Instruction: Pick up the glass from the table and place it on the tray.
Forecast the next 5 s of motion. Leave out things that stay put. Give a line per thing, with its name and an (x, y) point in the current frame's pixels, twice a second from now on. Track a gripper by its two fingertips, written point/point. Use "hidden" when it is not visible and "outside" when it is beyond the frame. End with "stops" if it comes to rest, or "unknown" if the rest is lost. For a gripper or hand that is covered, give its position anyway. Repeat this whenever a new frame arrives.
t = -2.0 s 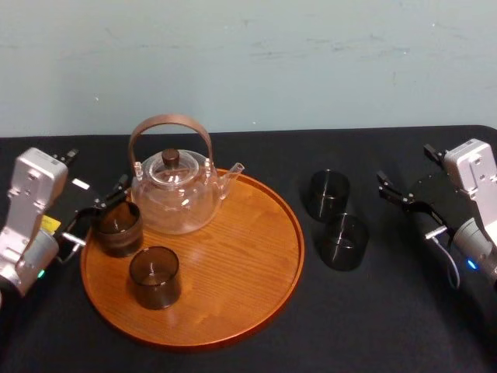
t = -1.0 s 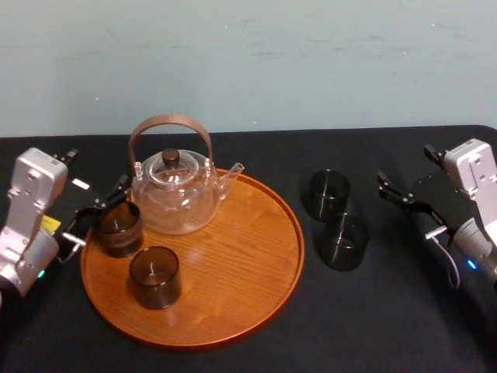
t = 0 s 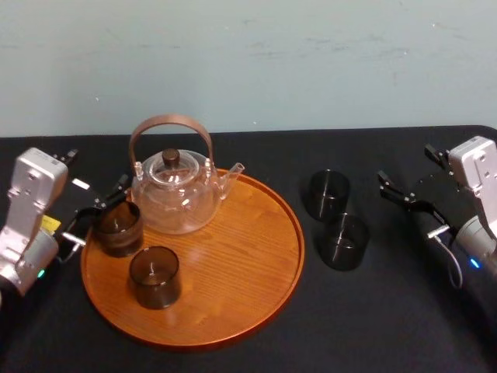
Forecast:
robot's right gripper: (383, 171)/(427, 148) (392, 181)/(436, 159) (402, 204)/(445, 179) (397, 233)/(434, 201) (383, 259)/(415, 222) (367, 273)/(396, 235) (351, 266)/(380, 230) (351, 261)/(381, 231) (348, 252)/(378, 224) (341, 243)/(371, 216) (334, 241)/(363, 214)

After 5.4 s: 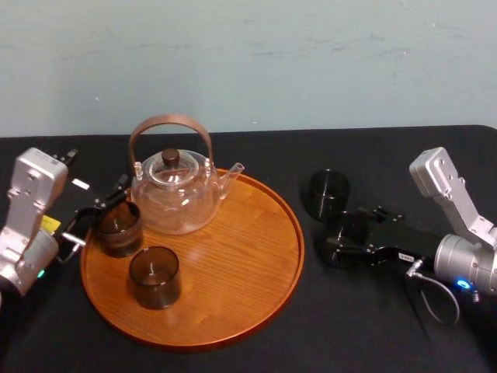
smoked glass cup: (344, 242) (344, 242) (345, 241) (346, 239) (346, 237) (349, 224) (343, 217) (317, 224) (281, 236) (255, 255) (241, 272)
robot's right gripper: (329, 240)/(358, 213) (328, 245)/(357, 217) (330, 244)/(359, 217) (331, 242)/(357, 218) (331, 242)/(357, 218) (336, 229)/(362, 204) (335, 219)/(360, 191) (305, 230)/(325, 197) (265, 247)/(283, 211) (236, 268)/(252, 230) (229, 282)/(245, 245)

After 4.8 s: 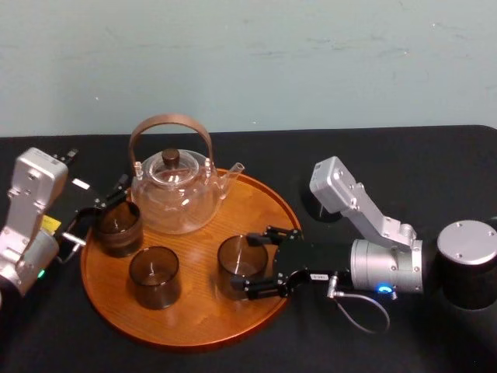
smoked glass cup: (242, 268) (240, 276) (241, 281) stops
robot's right gripper: (230, 277)/(247, 240) (227, 285)/(243, 249) (230, 289)/(246, 254) (231, 292)/(248, 257) (232, 294)/(248, 258) (232, 296)/(250, 257) (238, 292)/(256, 254) (268, 302)/(284, 261) (303, 283)/(322, 243) (327, 238)/(355, 208) (343, 225)/(375, 203)

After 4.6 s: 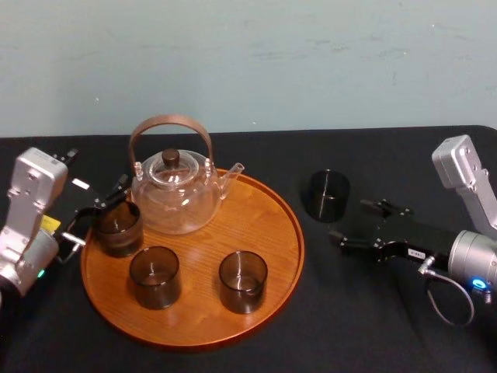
smoked glass cup: (328, 196) (328, 196) (328, 196) (328, 196) (328, 196) (328, 195) (328, 194) (328, 194) (328, 194) (330, 189) (328, 181)
robot's right gripper: (332, 232)/(361, 205) (344, 223)/(376, 202) (337, 213)/(369, 194) (327, 206)/(359, 189) (320, 201)/(351, 184) (315, 198)/(346, 181) (309, 199)/(340, 182) (310, 199)/(341, 183) (311, 198)/(339, 183) (311, 196)/(339, 181) (313, 185)/(340, 167)

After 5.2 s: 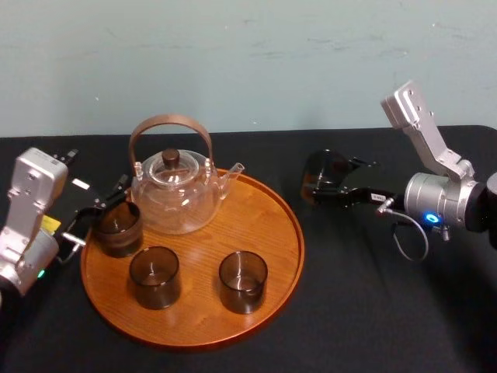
smoked glass cup: (325, 178) (296, 187) (267, 200) (264, 206) (260, 212) (257, 217) stops
robot's right gripper: (307, 185)/(334, 164) (278, 198)/(300, 171) (249, 209)/(270, 181) (240, 219)/(260, 191) (240, 224)/(260, 198) (241, 227)/(261, 201) (242, 229)/(262, 203) (242, 232)/(264, 204) (242, 232)/(264, 204) (251, 230)/(272, 200) (277, 226)/(299, 196)

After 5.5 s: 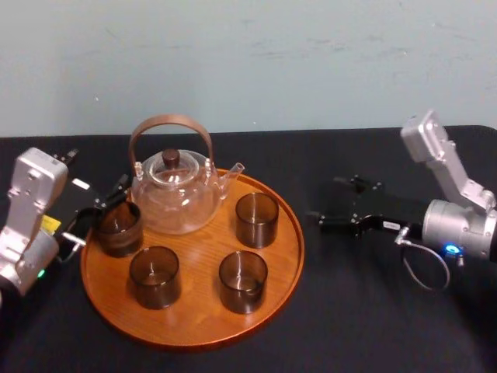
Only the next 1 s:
robot's right gripper: (311, 209)/(337, 181) (339, 174)/(375, 153) (351, 179)/(389, 161)

